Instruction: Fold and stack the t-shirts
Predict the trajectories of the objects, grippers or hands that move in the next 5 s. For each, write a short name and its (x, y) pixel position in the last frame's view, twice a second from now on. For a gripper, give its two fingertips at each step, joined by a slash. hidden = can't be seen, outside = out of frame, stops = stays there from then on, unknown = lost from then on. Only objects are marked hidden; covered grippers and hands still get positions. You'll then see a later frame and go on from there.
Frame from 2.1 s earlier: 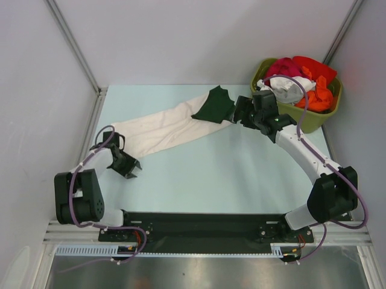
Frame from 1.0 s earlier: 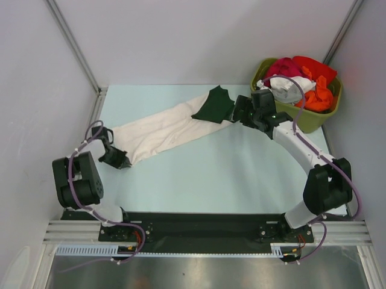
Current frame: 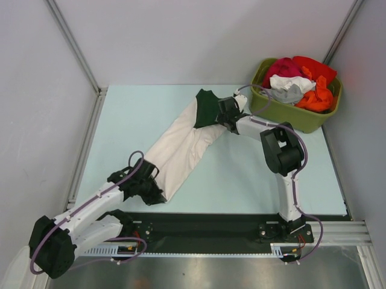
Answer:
cream and dark green t-shirt: (189, 143) (193, 147) (199, 149) (202, 150) stops
robot's left gripper: (165, 200)/(165, 200) (187, 206)/(187, 206) (221, 199)/(221, 199) (209, 208)/(221, 203) (169, 180)/(178, 176) (161, 193)/(171, 189) (170, 197)/(180, 194) (175, 205)/(179, 204) (177, 207)/(179, 207) stops
robot's right gripper: (221, 118)/(229, 122) (216, 108)/(223, 111) (215, 102)/(223, 105) (217, 102)/(234, 105) (228, 112)/(248, 114) (223, 186)/(233, 190) (224, 198)/(230, 201) (225, 201)/(231, 204) (223, 203)/(228, 206) (228, 208)/(228, 208) (229, 211)/(229, 211)

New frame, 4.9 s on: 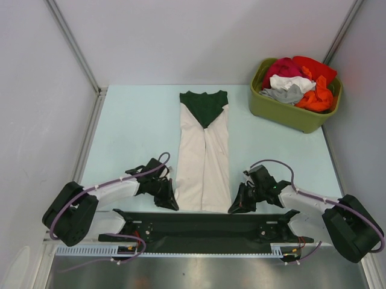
cream and dark green t-shirt: (204, 152) (204, 139) (204, 129) (204, 127) (203, 129) (204, 145) (205, 158) stops
robot's left gripper: (178, 208)/(178, 208) (188, 171)/(188, 171) (187, 136)/(187, 136) (188, 129)/(188, 129) (184, 135)/(184, 135) (178, 189)/(178, 189) (167, 209)/(178, 203) (169, 194)/(182, 190) (177, 202)/(189, 199) (182, 210)/(186, 209) (184, 212)/(184, 212)
robot's right gripper: (229, 212)/(229, 212) (229, 175)/(229, 175) (228, 131)/(228, 131) (229, 126)/(229, 126) (227, 135)/(227, 135) (231, 184)/(231, 184) (229, 213)/(239, 216) (233, 200)/(240, 204) (230, 206)/(239, 211) (226, 208)/(233, 212) (232, 213)/(232, 213)

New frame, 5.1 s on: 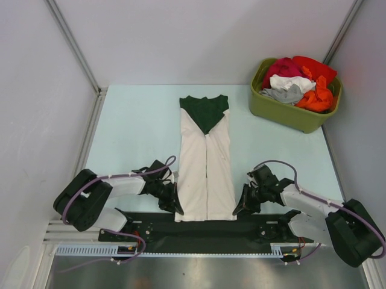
cream and dark green t-shirt: (206, 160) (206, 160) (205, 139) (205, 136) stops
robot's left gripper: (183, 214)/(183, 214) (185, 208)/(185, 208) (193, 152)/(193, 152) (189, 140)/(189, 140) (188, 137)/(188, 137) (178, 129)/(185, 124) (192, 141)/(198, 139) (192, 140)/(197, 138) (187, 114)/(194, 112) (191, 135)/(194, 134) (195, 125)/(201, 122)
robot's right gripper: (234, 214)/(234, 214) (235, 209)/(235, 209) (230, 151)/(230, 151) (227, 133)/(227, 133) (227, 129)/(227, 129) (227, 123)/(235, 126) (215, 135)/(224, 136) (218, 138)/(224, 138) (220, 104)/(227, 105) (215, 134)/(218, 134) (212, 119)/(215, 120)

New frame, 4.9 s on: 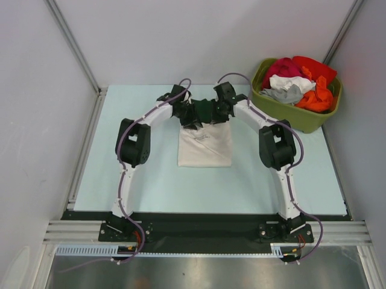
robot's left gripper: (197, 128)/(202, 126) (183, 120)/(190, 116) (179, 126)/(187, 124) (182, 128)/(186, 127) (180, 125)/(180, 125) (174, 130)/(181, 127) (175, 156)/(182, 154) (180, 162)/(186, 159) (176, 167)/(184, 161) (181, 175)/(184, 165) (181, 166)/(181, 159)
robot's right gripper: (211, 123)/(214, 123) (215, 116)/(229, 118) (220, 121)/(230, 121) (222, 127)/(227, 126) (229, 124)/(229, 124) (227, 123)/(237, 122) (232, 142)/(238, 142) (231, 153)/(236, 153) (233, 156)/(246, 161) (227, 162)/(235, 173) (228, 157)/(232, 168)

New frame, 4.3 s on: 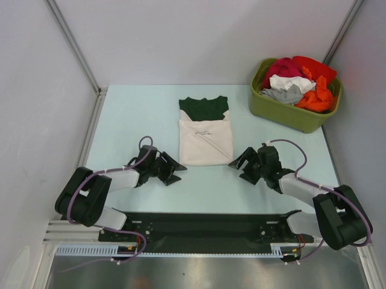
cream and dark green t-shirt: (205, 132) (205, 132) (205, 132) (205, 132) (205, 132) (205, 132) (206, 136) (205, 150) (204, 149) (203, 141) (202, 136)
robot's left gripper: (180, 177)/(186, 168) (180, 168)/(181, 160) (181, 164)/(181, 157) (181, 166)/(181, 159) (184, 164)/(184, 158) (183, 165)/(183, 158) (183, 163)/(183, 163) (180, 184)/(180, 184) (179, 175)/(179, 175) (173, 130)/(173, 130) (171, 124)/(171, 124)
robot's right gripper: (229, 165)/(239, 175) (227, 158)/(232, 168) (227, 156)/(230, 166) (228, 156)/(230, 165) (228, 157)/(230, 164) (229, 156)/(231, 163) (231, 163)/(231, 163) (236, 178)/(236, 178) (240, 177)/(240, 177) (229, 121)/(229, 121) (220, 112)/(220, 112)

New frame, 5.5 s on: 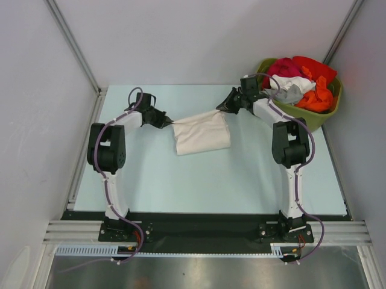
robot's left gripper: (172, 121)/(172, 121) (173, 118)/(173, 118) (174, 113)/(174, 113) (168, 115)/(170, 112) (183, 116)/(185, 114) (186, 133)/(188, 132) (180, 136)/(183, 133) (186, 148)/(189, 146) (190, 130)/(194, 128) (206, 146)/(210, 144) (190, 124)/(193, 121)
robot's right gripper: (218, 109)/(218, 109) (220, 117)/(220, 117) (221, 113)/(221, 113) (220, 110)/(227, 113) (217, 110)/(228, 112) (213, 135)/(213, 135) (222, 132)/(222, 132) (225, 144)/(226, 144) (223, 129)/(224, 130) (222, 134)/(223, 135) (208, 114)/(209, 115)

